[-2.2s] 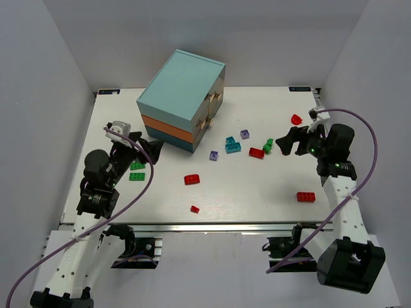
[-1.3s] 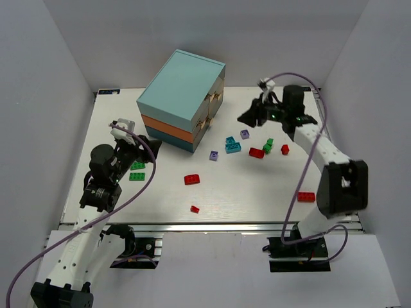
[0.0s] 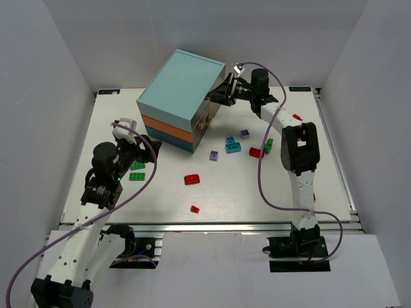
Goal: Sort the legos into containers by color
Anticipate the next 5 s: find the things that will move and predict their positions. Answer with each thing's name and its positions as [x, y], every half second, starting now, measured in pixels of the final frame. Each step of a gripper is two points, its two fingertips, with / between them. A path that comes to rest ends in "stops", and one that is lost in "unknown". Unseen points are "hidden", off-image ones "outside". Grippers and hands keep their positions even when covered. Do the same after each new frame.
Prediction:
wide clear drawer: [185, 90] [190, 93] [197, 96] [202, 97] stops
long green brick: [137, 166] [137, 166] [137, 166] [137, 166] [137, 166] [137, 166] [137, 166] [137, 166] [144, 158] [164, 135] [184, 112]
robot's left gripper: [143, 138]/[160, 141] [143, 138]/[160, 141] [143, 138]/[160, 141] [142, 138]/[160, 141] [143, 143]/[144, 143] [130, 165]/[146, 159] [127, 170]/[143, 163] [128, 168]/[144, 163] [129, 163]/[143, 158] [140, 137]/[153, 136] [173, 111]/[184, 113]
robot's right gripper: [207, 95]/[210, 100] [207, 97]/[209, 100] [221, 102]/[223, 105] [226, 104]/[230, 110] [240, 129]/[247, 127] [253, 149]/[257, 145] [254, 151]/[258, 146] [254, 152]/[257, 147] [254, 151]/[258, 147] [254, 151]/[258, 146] [256, 149]/[260, 144]

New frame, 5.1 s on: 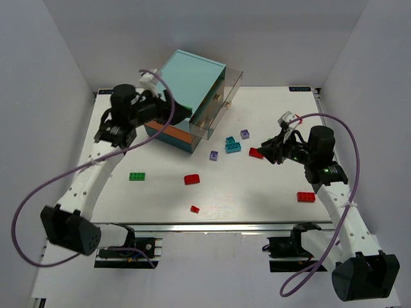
long green brick: [187, 110] hidden hidden [209, 115] [208, 118] stops
robot's left gripper: [180, 110]/[191, 112] [201, 94]/[215, 96] [203, 100]/[218, 103] [201, 95]/[218, 98] [206, 101]/[207, 101] [142, 141]/[163, 135] [132, 170]/[145, 158] [132, 179]/[140, 165] [131, 179]/[137, 168] [130, 176]/[137, 167] [129, 177]/[137, 167]
robot's right gripper: [257, 148]/[261, 144] [258, 148]/[262, 144] [257, 149]/[262, 144] [258, 149]/[262, 144] [259, 148]/[263, 144] [261, 146]/[266, 142] [264, 145]/[269, 141] stops

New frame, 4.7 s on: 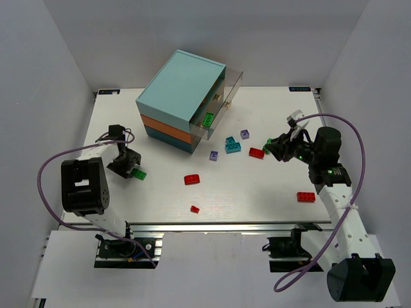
long green brick: [138, 174] [138, 174] [139, 176] [155, 145] [192, 111] [211, 98] [212, 103] [211, 113] stops
robot's left gripper: [129, 177]/[137, 165] [129, 177]/[135, 170] [130, 178]/[135, 173] [146, 142]/[151, 139] [186, 95]/[191, 96] [210, 87]/[217, 88] [204, 90]/[215, 92] [201, 106]/[202, 106] [168, 131]/[183, 138] [156, 130]/[173, 137] [156, 130]/[174, 137]
robot's right gripper: [266, 144]/[271, 140] [266, 144]/[271, 140] [266, 144]/[272, 140] [266, 144]/[272, 140] [268, 144]/[273, 140] [268, 144]/[274, 140] [268, 144]/[274, 140] [274, 142]/[281, 139] [271, 143]/[281, 140] [265, 142]/[277, 143] [269, 144]/[273, 145]

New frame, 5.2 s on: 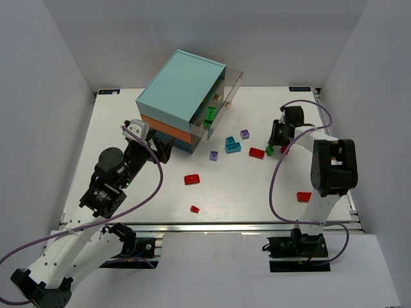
small green brick: [271, 143] [258, 118] [215, 89] hidden hidden hidden hidden hidden hidden hidden hidden
small green brick: [270, 151] [270, 151] [270, 151] [270, 151] [270, 151] hidden hidden hidden [233, 98] [223, 92] hidden
robot's left gripper: [156, 130]/[174, 137] [158, 131]/[175, 139] [159, 131]/[176, 140] [160, 132]/[177, 140] [159, 131]/[176, 140] [156, 131]/[174, 139] [156, 131]/[173, 139] [155, 131]/[173, 139] [155, 130]/[173, 139] [155, 130]/[173, 138] [173, 137]/[173, 137]
robot's right gripper: [270, 143]/[274, 144] [258, 122]/[262, 120] [215, 94]/[218, 90] [209, 103]/[218, 95] [243, 134]/[255, 123] [260, 158]/[271, 144] [265, 154]/[274, 146] [267, 153]/[270, 151] [245, 111]/[248, 108] [212, 101]/[216, 94] [226, 107]/[226, 107]

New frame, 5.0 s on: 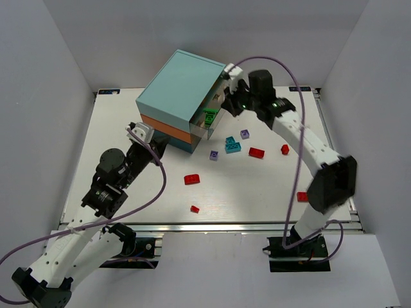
wide clear drawer: [202, 98] [202, 98] [202, 98] [200, 97] [186, 92] stops
robot's left gripper: [170, 136]/[170, 136] [221, 132]/[221, 132] [237, 123]/[237, 123] [221, 113]/[224, 116] [203, 104]/[214, 112] [207, 114]/[207, 114] [199, 121]/[202, 124] [200, 123]/[204, 126] [200, 123]/[202, 125] [202, 124]/[202, 124] [209, 127]/[210, 128]
robot's right gripper: [222, 105]/[222, 105] [271, 131]/[271, 131] [285, 132]/[285, 132] stops

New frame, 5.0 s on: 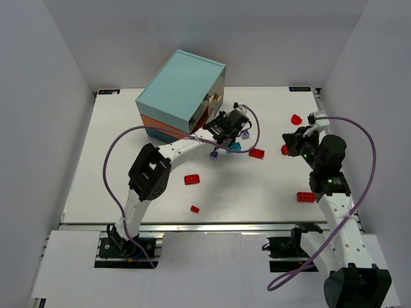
small clear drawer: [185, 120] [194, 124] [197, 125] stops
red rectangular brick: [256, 153] [256, 153] [256, 153] [256, 153] [256, 153] [256, 153] [254, 151] [245, 141] [222, 127] [205, 126] [204, 126]
robot's left gripper: [208, 127]/[209, 127] [221, 132]/[221, 133] [225, 126]/[231, 130] [197, 149]/[201, 151] [169, 165]/[187, 170] [148, 157]/[169, 160] [146, 157]/[167, 160] [149, 157]/[169, 161] [156, 158]/[175, 165] [172, 164]/[187, 171] [188, 202]/[195, 200]
robot's right gripper: [284, 134]/[284, 134] [284, 134]/[284, 134] [283, 134]/[283, 134] [262, 154]/[268, 148] [255, 161]/[267, 148] [255, 157]/[265, 142] [253, 159]/[260, 147] [255, 156]/[257, 150] [215, 128]/[217, 121] [207, 126]/[212, 114] [253, 132]/[255, 131]

